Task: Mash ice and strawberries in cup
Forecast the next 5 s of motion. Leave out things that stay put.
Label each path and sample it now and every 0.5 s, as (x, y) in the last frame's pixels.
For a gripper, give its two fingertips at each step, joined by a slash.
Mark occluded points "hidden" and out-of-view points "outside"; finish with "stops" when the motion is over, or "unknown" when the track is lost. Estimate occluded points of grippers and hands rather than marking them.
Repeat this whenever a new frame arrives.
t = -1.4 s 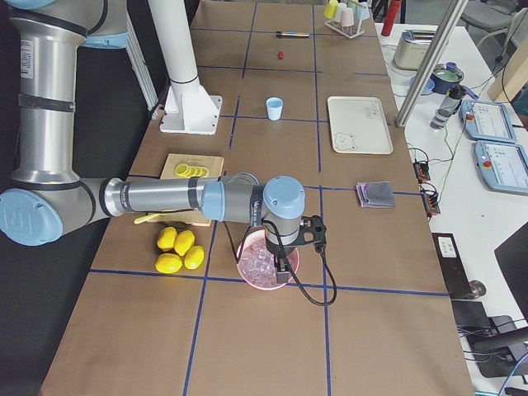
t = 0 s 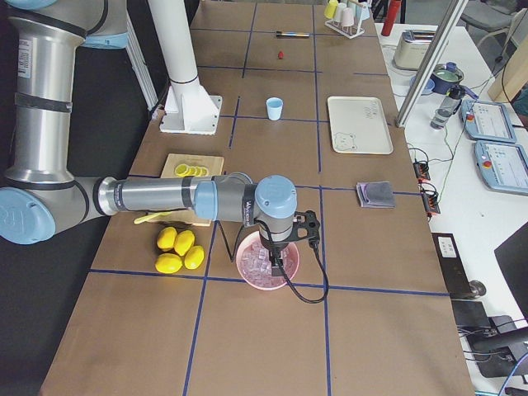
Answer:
clear ice cube: (255, 264) (255, 264) (255, 264) (255, 264) (255, 264) (255, 264) (256, 261) (258, 253) (260, 226) (263, 172) (265, 119)
robot's right gripper: (273, 239)/(276, 268) (267, 221)/(262, 246) (271, 227)/(263, 251) (266, 236)/(258, 258) (261, 240)/(254, 261) (262, 242)/(256, 261) (263, 247)/(259, 260) (264, 240)/(262, 247) (267, 203)/(266, 210) (274, 143)/(273, 149) (269, 100)/(267, 105)

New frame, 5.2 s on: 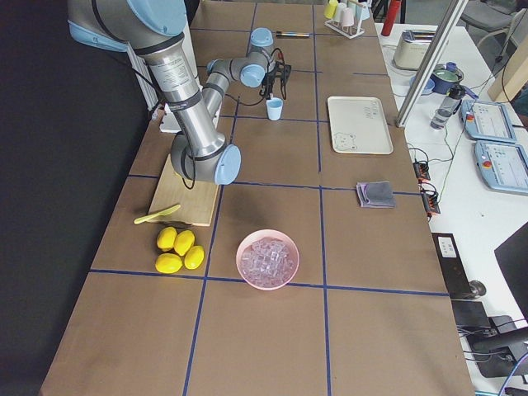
robot's right gripper: (270, 95)/(268, 99) (272, 95)/(270, 100) (274, 92)/(270, 102) (287, 103)/(282, 116) (290, 159)/(288, 175) (278, 211)/(278, 230) (273, 227)/(274, 252) (274, 240)/(275, 265) (275, 243)/(276, 266) stops

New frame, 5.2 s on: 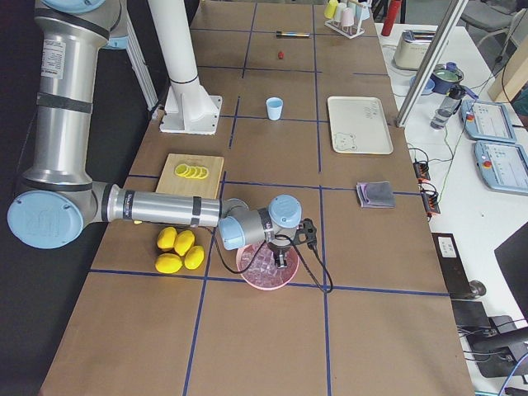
clear ice cube: (281, 267) (280, 267) (284, 237) (290, 186) (297, 136) (291, 112) (282, 97) (277, 99) (271, 100) hidden hidden
robot's right gripper: (275, 248)/(277, 263) (274, 252)/(276, 260) (287, 233)/(289, 241) (302, 172)/(302, 181) (304, 115)/(302, 123) (292, 93)/(289, 100) (286, 87)/(283, 93) (280, 90)/(277, 96) (278, 93)/(275, 100) (279, 91)/(274, 103) (289, 90)/(281, 107)

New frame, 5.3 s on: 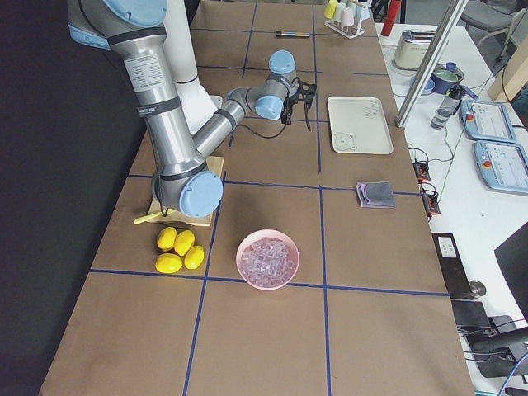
clear ice cube: (257, 277) (257, 277) (257, 277) (257, 277) (257, 277) (257, 277) (257, 277) (257, 277) (257, 277) (257, 277) (264, 255)
robot's right gripper: (295, 105)/(289, 123) (294, 149)/(293, 171) (282, 201)/(288, 225) (268, 229)/(277, 253) (265, 239)/(268, 264) (270, 241)/(264, 265) (268, 246)/(260, 270) (266, 249)/(257, 271) (267, 257)/(259, 276) (269, 259)/(261, 276) (270, 260)/(267, 267)

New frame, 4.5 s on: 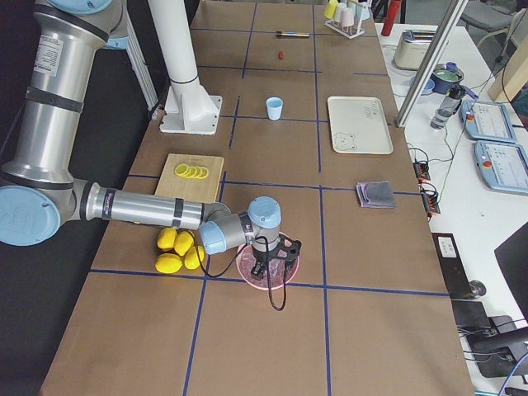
clear ice cube: (257, 277) (264, 255) (269, 240) hidden hidden hidden hidden hidden hidden hidden hidden
robot's left gripper: outside outside outside outside outside outside outside outside outside/(291, 0) (292, 15)/(289, 21) (285, 41)/(284, 48)
robot's right gripper: (269, 259)/(261, 276) (269, 260)/(267, 267) (284, 206)/(282, 213) (293, 127)/(290, 133) (284, 91)/(281, 96) (279, 86)/(276, 91) (276, 93)/(273, 98) (276, 96)/(271, 103) (284, 85)/(273, 101) (300, 102)/(289, 120) (304, 112)/(295, 131)

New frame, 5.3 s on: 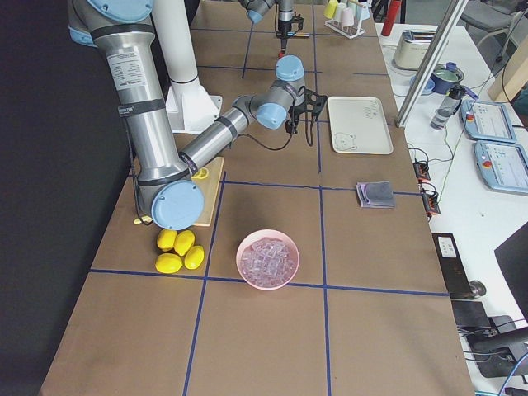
robot's left gripper: (283, 47)/(282, 55) (283, 50)/(282, 57) (283, 51)/(282, 57) (282, 53)/(282, 56) (284, 54)/(284, 56) (286, 69)/(287, 70) (280, 89)/(280, 90) (276, 96)/(276, 97) (278, 93)/(279, 96) (285, 78)/(287, 81) (293, 47)/(292, 52)
robot's right gripper: (305, 113)/(295, 132) (305, 113)/(295, 133) (305, 113)/(296, 132) (305, 113)/(296, 132) (306, 112)/(297, 131) (309, 115)/(299, 134) (309, 115)/(300, 135) (310, 115)/(301, 134) (310, 116)/(301, 135) (317, 129)/(309, 150) (327, 151)/(320, 173)

